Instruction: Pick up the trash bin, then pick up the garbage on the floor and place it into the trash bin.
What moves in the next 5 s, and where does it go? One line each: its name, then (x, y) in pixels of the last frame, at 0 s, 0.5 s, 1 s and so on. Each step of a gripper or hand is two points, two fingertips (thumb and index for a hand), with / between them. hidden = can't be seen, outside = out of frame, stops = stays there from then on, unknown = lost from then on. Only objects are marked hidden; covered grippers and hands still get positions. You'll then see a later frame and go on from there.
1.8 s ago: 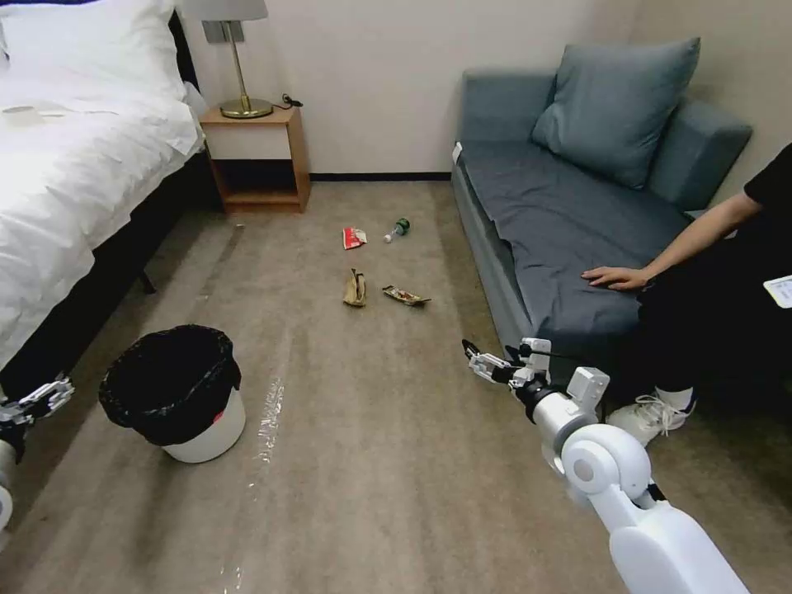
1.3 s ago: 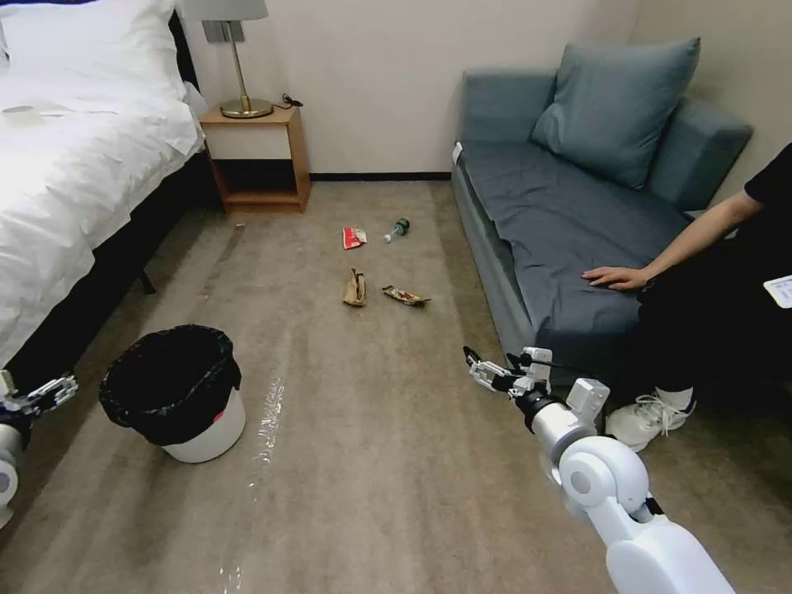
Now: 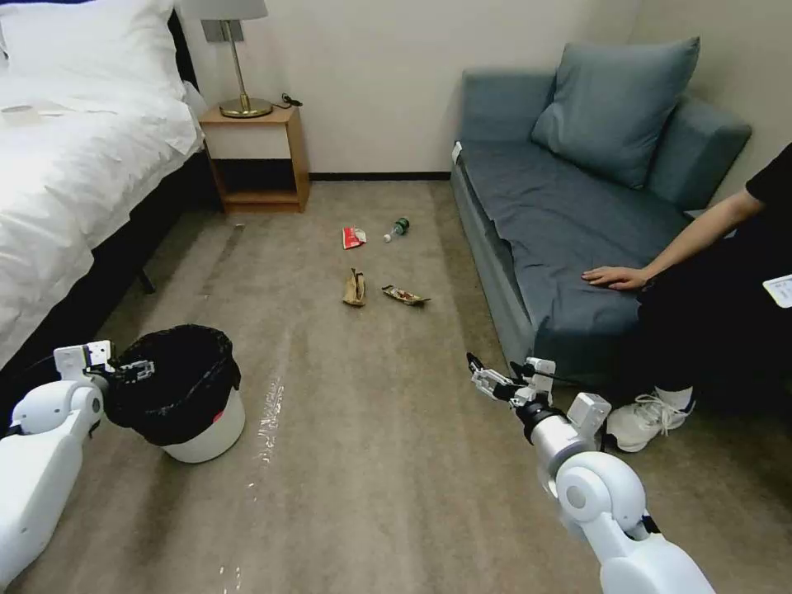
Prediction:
white trash bin with black liner: (174, 394) (181, 390) (189, 379) (188, 367) (169, 345) (157, 334) (154, 335) stops
human hand: (609, 287)/(589, 282) (613, 288)/(593, 283) (609, 286)/(590, 283) (609, 286)/(589, 282) (610, 287)/(590, 283) (610, 287)/(590, 283) (610, 287)/(590, 283) (611, 288)/(591, 284) (613, 293)/(593, 289) (616, 298)/(595, 293) (619, 304)/(598, 299)
robot's left gripper: (103, 372)/(152, 363) (123, 371)/(164, 366) (134, 363)/(148, 361) (143, 340)/(146, 340) (125, 302)/(128, 303) (86, 297)/(90, 297) (88, 290)/(92, 291) (90, 295)/(93, 296) stops
robot's right gripper: (511, 363)/(469, 355) (512, 360)/(471, 351) (507, 350)/(467, 340) (513, 351)/(473, 341) (517, 356)/(476, 347) (508, 363)/(468, 357) (515, 370)/(473, 368) (502, 375)/(460, 375) (497, 378)/(456, 379) stops

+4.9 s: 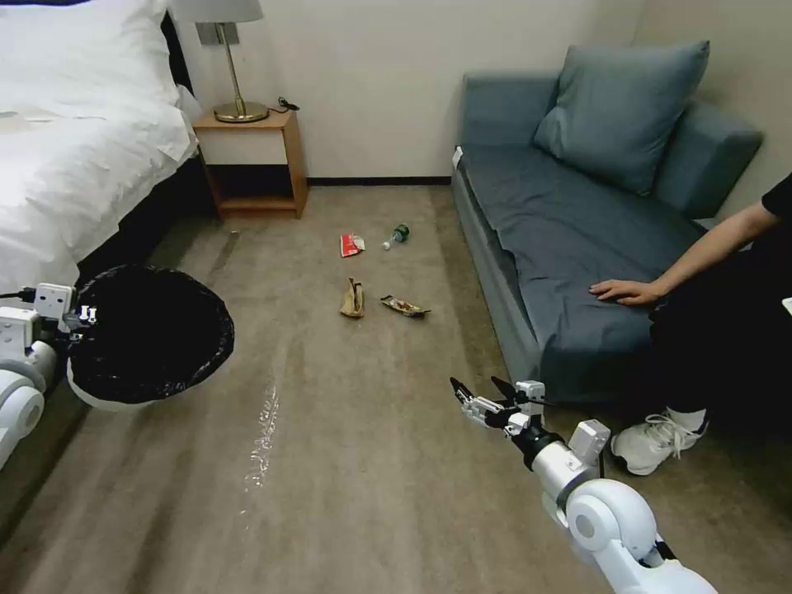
white trash bin with black liner: (150, 337) (148, 339) (148, 342) (145, 342) (145, 345) (143, 348) (142, 351) (141, 354) (140, 355) (142, 356) (148, 359)
gold snack wrapper: (405, 307) (406, 314) (406, 324) (406, 333) (406, 348) (408, 365) (410, 383) (411, 403) (413, 429) (416, 460) (419, 485)
brown paper bag: (353, 299) (353, 307) (351, 316) (350, 326) (348, 340) (347, 357) (346, 375) (345, 394) (342, 421) (339, 452) (337, 475)
plastic bottle with green label: (397, 236) (398, 241) (397, 247) (397, 253) (398, 262) (399, 272) (400, 283) (401, 294) (402, 309) (403, 325) (404, 338)
human hand: (618, 302)/(596, 297) (626, 313)/(605, 308) (634, 324)/(613, 320) (645, 340)/(622, 335) (662, 363)/(636, 357) (684, 393)/(657, 387) (706, 424)/(677, 417) (732, 459)/(700, 451) (770, 511)/(734, 502) (775, 564)/(752, 542) outside
robot's left gripper: (90, 298)/(93, 298) (88, 299)/(91, 299) (90, 303)/(93, 304) (85, 303)/(88, 304) (86, 305)/(89, 306) (88, 308)/(91, 309) (87, 309)/(90, 310) (87, 315)/(90, 315) (85, 317)/(88, 317) (86, 318)/(90, 319) (92, 322)/(95, 322)
robot's right gripper: (493, 379)/(453, 381) (487, 382)/(447, 385) (483, 386)/(443, 390) (474, 388)/(435, 393) (469, 390)/(430, 395) (467, 393)/(428, 399) (465, 395)/(426, 402) (459, 396)/(421, 403) (448, 392)/(410, 400) (442, 397)/(404, 405) (443, 406)/(404, 416)

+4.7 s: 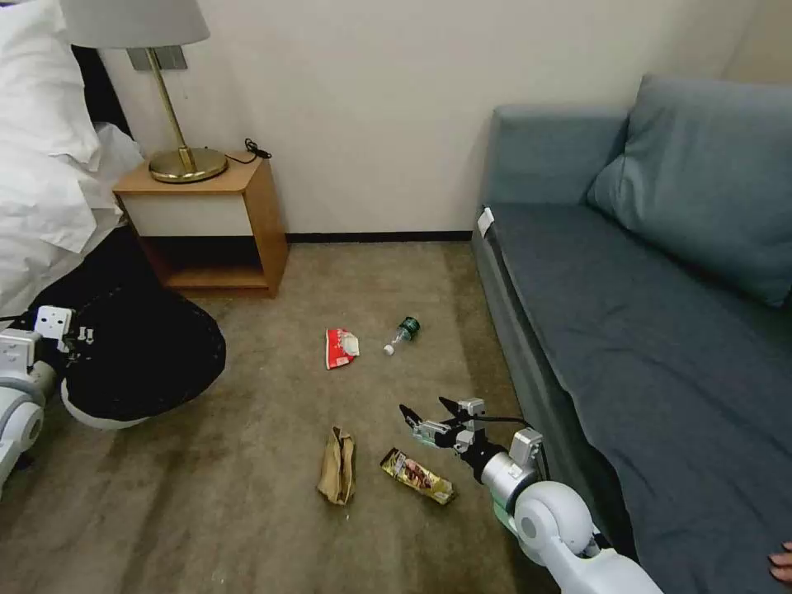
white trash bin with black liner: (142, 356) (151, 361) (173, 368) (176, 377) (179, 387) (178, 392) (177, 388) (184, 391) (201, 386) (210, 381) (217, 376)
gold snack wrapper: (417, 476) (420, 490) (420, 490) (420, 489) (420, 488) (416, 488) (415, 493) (402, 459) (362, 398) (306, 367) (247, 344)
robot's left gripper: (87, 319)/(90, 320) (98, 322)/(101, 323) (119, 330)/(122, 330) (129, 348)/(132, 349) (131, 352)/(134, 353) (130, 356)/(133, 357) (129, 355)/(132, 355) (131, 357)/(134, 357) (150, 354)/(153, 354) (158, 352)/(161, 352) (169, 353)/(171, 352)
robot's right gripper: (440, 399)/(402, 407) (447, 428)/(410, 443) (442, 464)/(408, 486) (444, 497)/(413, 524) (442, 495)/(413, 521) (433, 499)/(412, 517) (424, 509)/(418, 513) (407, 475)/(407, 475) (365, 420)/(365, 420) (275, 365)/(275, 365) (211, 354)/(211, 354)

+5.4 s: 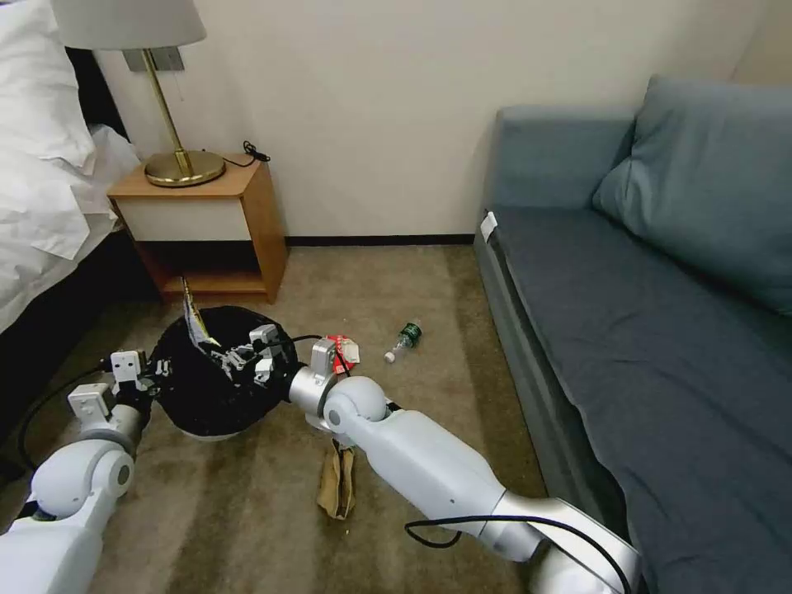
white trash bin with black liner: (222, 372) (215, 373) (206, 374) (202, 375) (204, 378) (205, 381) (208, 384) (209, 387) stops
gold snack wrapper: (200, 325) (221, 386) (222, 395) (219, 397) (220, 400) (222, 403) (224, 407) stops
brown paper bag: (337, 480) (337, 480) (337, 480) (337, 480) (337, 480) (335, 481) (332, 483) (328, 486) (323, 488) (321, 487) (330, 439)
robot's left gripper: (168, 351)/(170, 351) (165, 351)/(168, 351) (147, 348)/(149, 348) (139, 348)/(141, 348) (144, 352)/(147, 352) (149, 355)/(152, 355) (157, 361)/(160, 361) (154, 361)/(157, 361) (159, 363)/(162, 363) stops
robot's right gripper: (204, 346)/(204, 346) (221, 345)/(199, 355) (293, 363)/(252, 381) (352, 413)/(313, 433) (367, 460)/(330, 483) (361, 467)/(325, 491) (355, 477)/(320, 502) (342, 484)/(319, 501) (332, 491)/(328, 494) (331, 491)/(330, 491) (335, 463)/(334, 463)

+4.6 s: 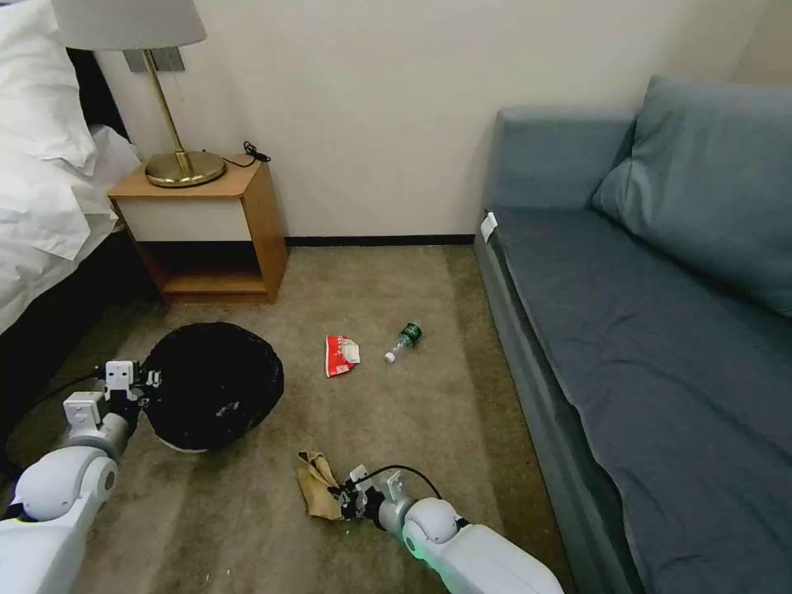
white trash bin with black liner: (212, 387) (216, 388) (220, 389) (224, 388) (226, 385) (219, 379) (205, 370) (188, 359) stops
brown paper bag: (321, 486) (333, 427) (335, 367) (288, 316) (236, 347) (223, 384) (211, 390) (193, 379) stops
plastic bottle with green label: (405, 340) (405, 340) (405, 340) hidden (405, 340) (405, 340) (405, 340) (405, 340) (404, 346) (404, 352) (403, 359)
robot's left gripper: (158, 360)/(161, 360) (162, 362)/(165, 362) (167, 362)/(169, 362) (173, 362)/(176, 362) (174, 360)/(176, 360) (174, 358)/(176, 358) (140, 341)/(143, 341) (127, 332)/(130, 332) stops
robot's right gripper: (331, 490)/(331, 490) (338, 450)/(338, 450) (353, 377)/(353, 377) (301, 322)/(301, 322) (241, 354)/(241, 354) (255, 362)/(235, 372) (332, 307)/(290, 313) (424, 339)/(389, 341) (436, 354)/(402, 356) (431, 357)/(397, 359) (425, 356)/(391, 359)

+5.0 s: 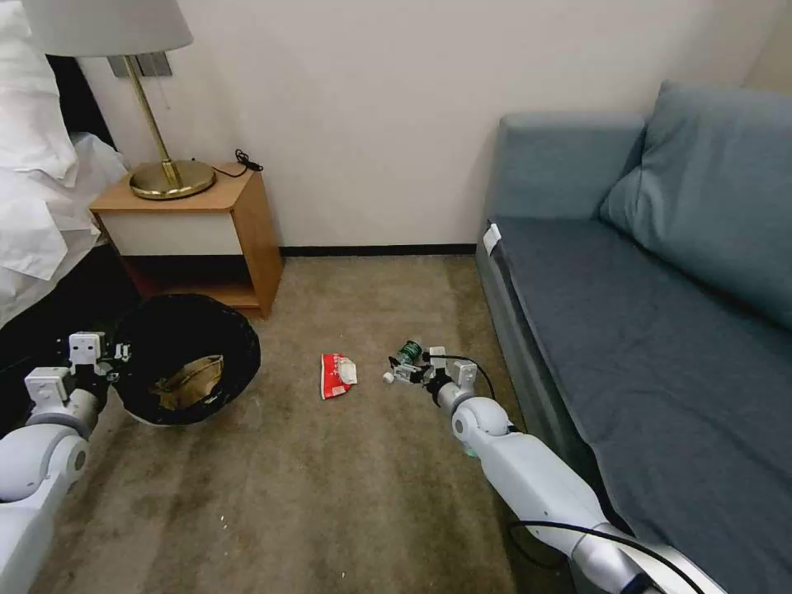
white trash bin with black liner: (184, 359) (187, 364) (189, 368) (191, 375) (187, 386) (189, 390) (190, 387) (193, 385) (194, 385) (197, 387) (200, 389)
brown paper bag: (188, 382) (191, 386) (194, 389) (194, 395) (189, 406) (192, 410) (193, 408) (195, 406) (197, 406) stops
plastic bottle with green label: (403, 359) (404, 371) (405, 384) (405, 397) (406, 418) (407, 441) (408, 445) stops
robot's left gripper: (126, 333)/(129, 333) (126, 333)/(129, 334) (127, 336)/(130, 336) (133, 345)/(136, 345) (130, 355)/(133, 355) (130, 360)/(133, 360) (129, 357)/(132, 357) (138, 351)/(141, 351) stops
robot's right gripper: (425, 356)/(391, 359) (420, 361)/(385, 364) (414, 367)/(379, 371) (416, 372)/(381, 377) (417, 376)/(381, 382) (417, 386)/(382, 392) (420, 406)/(384, 414) (432, 430)/(396, 439) (427, 436)/(391, 445) (419, 445)/(392, 453) (411, 447)/(401, 450)

